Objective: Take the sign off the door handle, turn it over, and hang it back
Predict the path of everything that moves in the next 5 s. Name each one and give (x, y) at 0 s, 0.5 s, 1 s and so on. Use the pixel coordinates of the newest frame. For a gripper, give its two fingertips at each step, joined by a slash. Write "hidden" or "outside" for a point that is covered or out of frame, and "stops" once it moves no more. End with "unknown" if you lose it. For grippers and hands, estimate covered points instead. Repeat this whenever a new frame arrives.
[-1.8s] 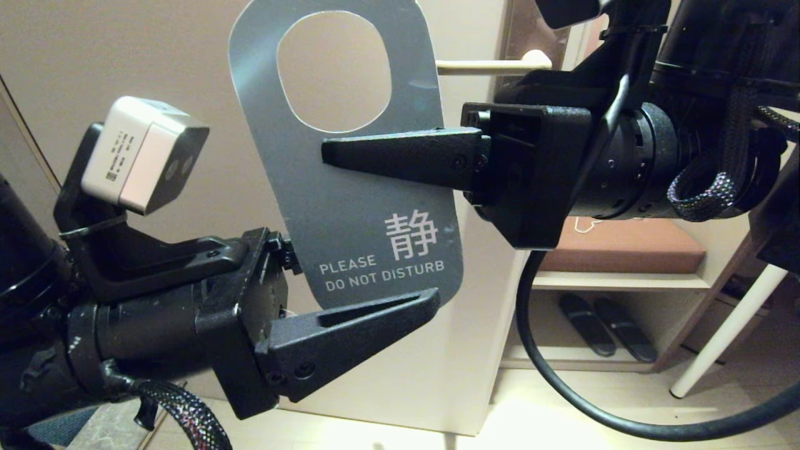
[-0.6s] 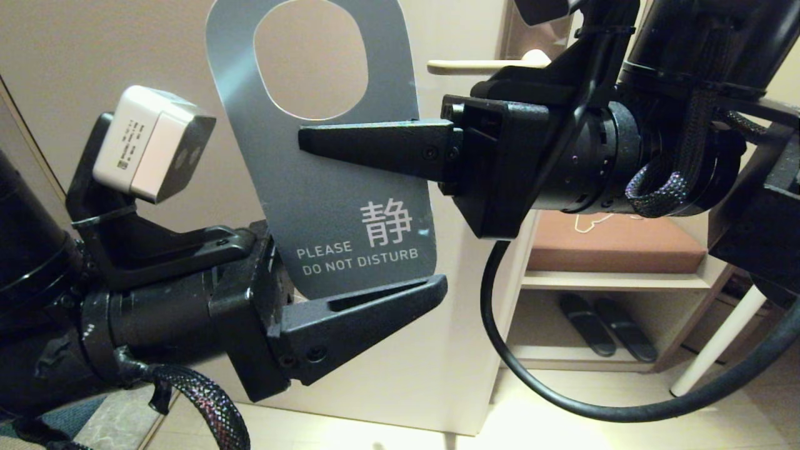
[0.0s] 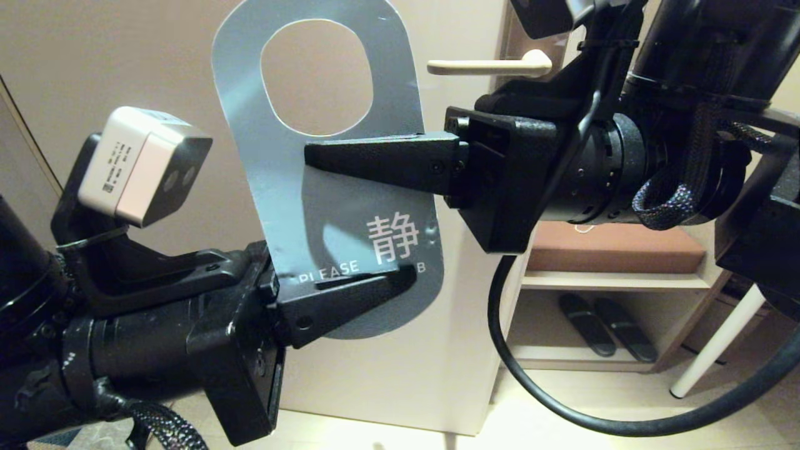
door hanger sign: (329, 162) (327, 159) (325, 157) (313, 181) (274, 198) (230, 211) (188, 227) (99, 247) (42, 384) hidden hidden
robot's left gripper: (411, 279)/(413, 282) (419, 285)/(421, 287) (420, 284)/(422, 287) (413, 307)/(415, 310) (378, 340)/(379, 343) (349, 325)/(350, 328) (316, 336)/(317, 339) (241, 348)/(240, 351) (116, 434)/(114, 440) outside outside
robot's right gripper: (294, 145)/(295, 144) (293, 151)/(294, 150) (288, 177)/(310, 158) (292, 188)/(331, 150) (385, 213)/(397, 164) (497, 176)/(488, 147) (570, 168)/(592, 160) (678, 178)/(679, 178) (796, 262)/(797, 262) outside outside

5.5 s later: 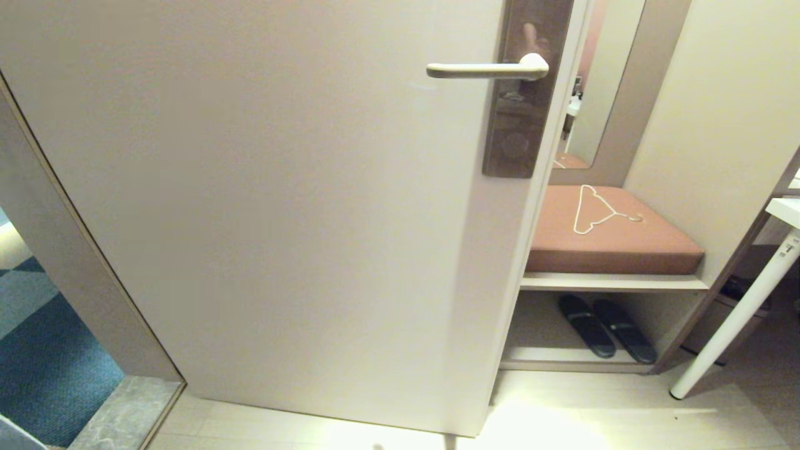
door hanger sign: (10, 439) (24, 356) (44, 215) (108, 145) (183, 115) (253, 87) (310, 84) (355, 80) (386, 89) (402, 85) (411, 89)
robot's left gripper: outside (64, 387)/(63, 391) (156, 315)/(157, 318) (217, 250)/(219, 252) (264, 197)/(265, 198) (305, 164)/(307, 165) (341, 151)/(343, 151) (378, 147)/(380, 148) (396, 149)/(398, 150) (408, 145)/(410, 146) (419, 148)/(421, 148)

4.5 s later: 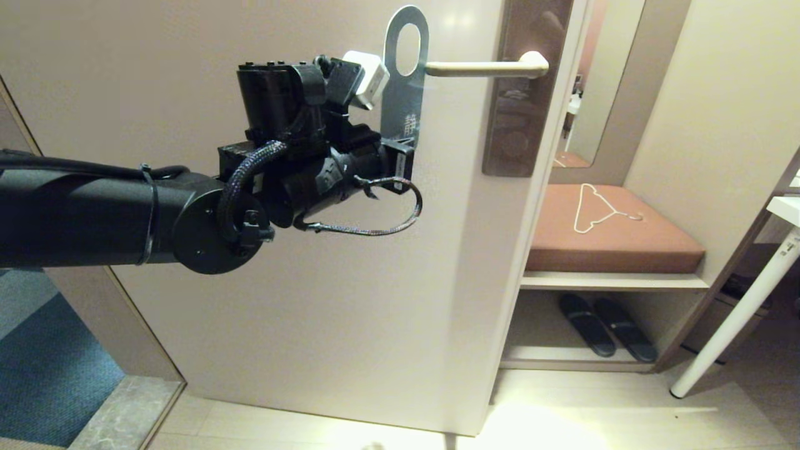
door hanger sign: (402, 85) (412, 90) (425, 95) (438, 100) (453, 98) (474, 92) (491, 92) (499, 95) (495, 105) (487, 119) (486, 119)
robot's left gripper: (408, 145)/(410, 145) (420, 147)/(421, 148) (428, 148)/(430, 149) (428, 144)/(430, 145) (438, 148)/(440, 149) (461, 141)/(463, 142) (480, 147)/(482, 148) (486, 153)/(488, 154) (479, 151)/(498, 160) (473, 143)/(526, 168) (452, 131)/(520, 157)

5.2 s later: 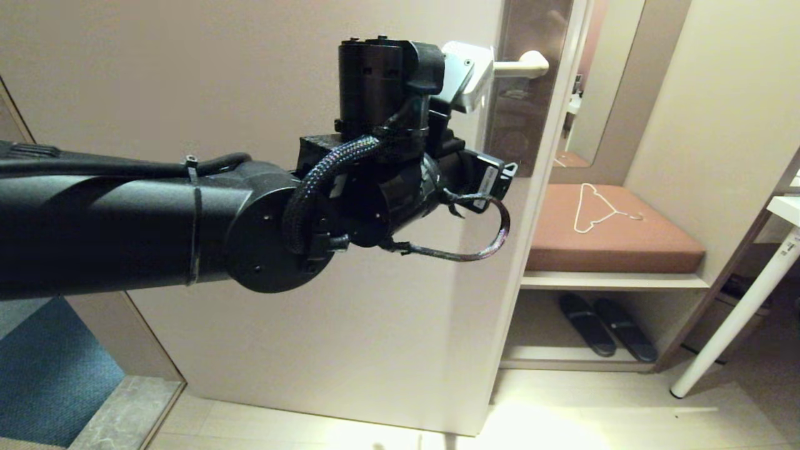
door hanger sign: (486, 119) (486, 119) (486, 119) (486, 119) (492, 120) (508, 121) (523, 121) (529, 120) stops
robot's left gripper: (441, 141)/(512, 169) (424, 148)/(500, 180) (426, 156)/(473, 177) (463, 147)/(465, 148) (479, 142)/(480, 142) (509, 140)/(511, 141) (536, 146)/(537, 147) (547, 144)/(548, 145) (548, 126)/(550, 127) (549, 135)/(550, 135) (549, 134)/(551, 135)

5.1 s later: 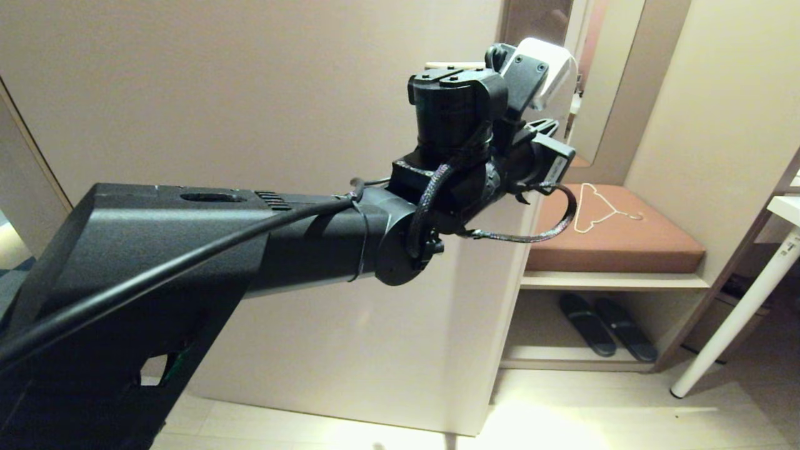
robot's left gripper: (553, 129)/(554, 129) (552, 124)/(554, 125) (540, 171)/(542, 172) (418, 221)/(420, 222) (253, 266)/(255, 267) (162, 318)/(164, 318) (124, 368)/(126, 369) (86, 436)/(88, 437) (63, 446)/(64, 446) outside outside

